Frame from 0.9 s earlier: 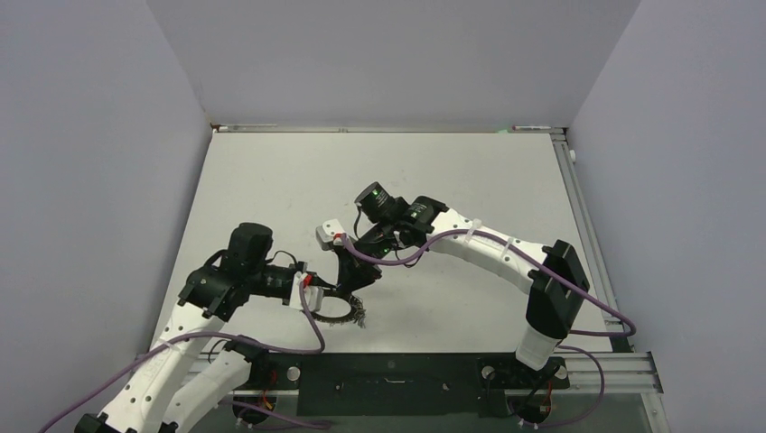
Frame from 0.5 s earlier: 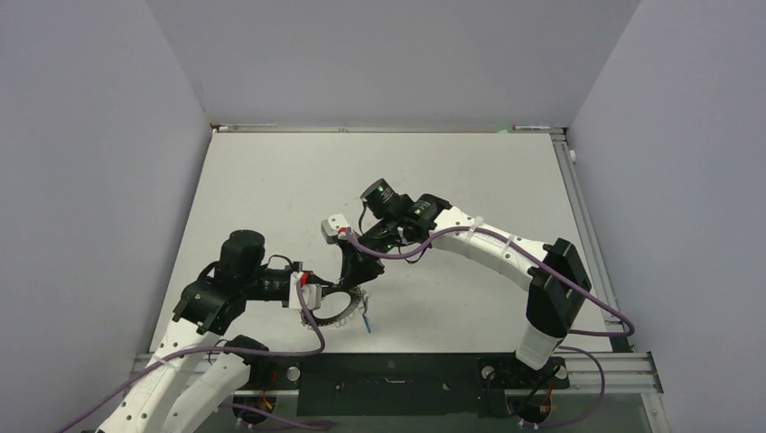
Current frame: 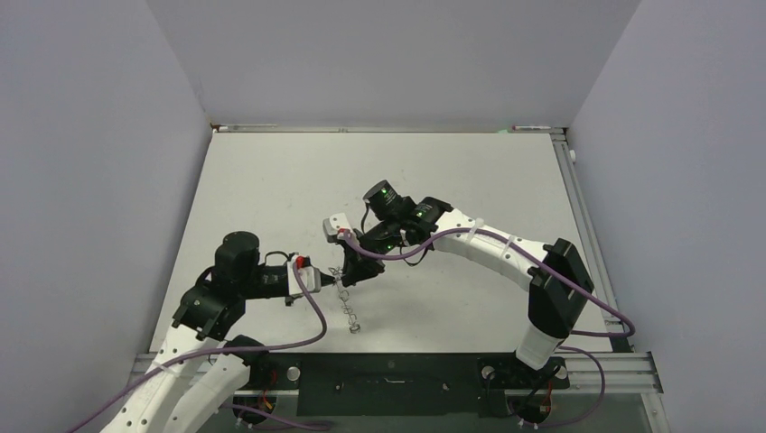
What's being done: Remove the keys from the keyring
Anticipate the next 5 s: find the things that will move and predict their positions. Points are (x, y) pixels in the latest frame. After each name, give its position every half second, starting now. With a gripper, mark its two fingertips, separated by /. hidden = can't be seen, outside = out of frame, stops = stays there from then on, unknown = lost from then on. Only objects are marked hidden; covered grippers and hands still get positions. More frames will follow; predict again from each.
large flat metal keyring disc: (345, 300) (341, 295) (334, 285) (328, 260) (334, 254) (356, 243) (394, 233) (424, 224) (422, 241) (390, 263) (382, 264)
key with blue tag: hidden hidden (359, 267) (401, 229) (461, 230) (496, 234) stops
key with blue tag: hidden hidden (348, 276) (332, 257) (328, 257) (341, 252) (372, 243) (408, 225) hidden (400, 228) (396, 232)
key with black tag: hidden hidden hidden (339, 243) hidden hidden hidden hidden hidden hidden (359, 243)
robot's left gripper: (335, 279)/(335, 281) (336, 274)/(337, 276) (335, 266)/(336, 267) (320, 232)/(322, 233) (319, 223)/(321, 224) (344, 217)/(345, 218) (394, 201)/(395, 202) (428, 190)/(429, 191) (404, 237)/(404, 239) (362, 258)/(362, 260) (338, 238)/(341, 263)
robot's right gripper: (344, 284)/(342, 280) (340, 283)/(339, 280) (353, 259)/(352, 256) (392, 222)/(393, 219) (458, 209)/(460, 207) (493, 233)/(496, 232) (484, 237)/(501, 228) (478, 229)/(500, 217) (477, 227)/(498, 216) (463, 235)/(483, 223) (444, 237)/(463, 224)

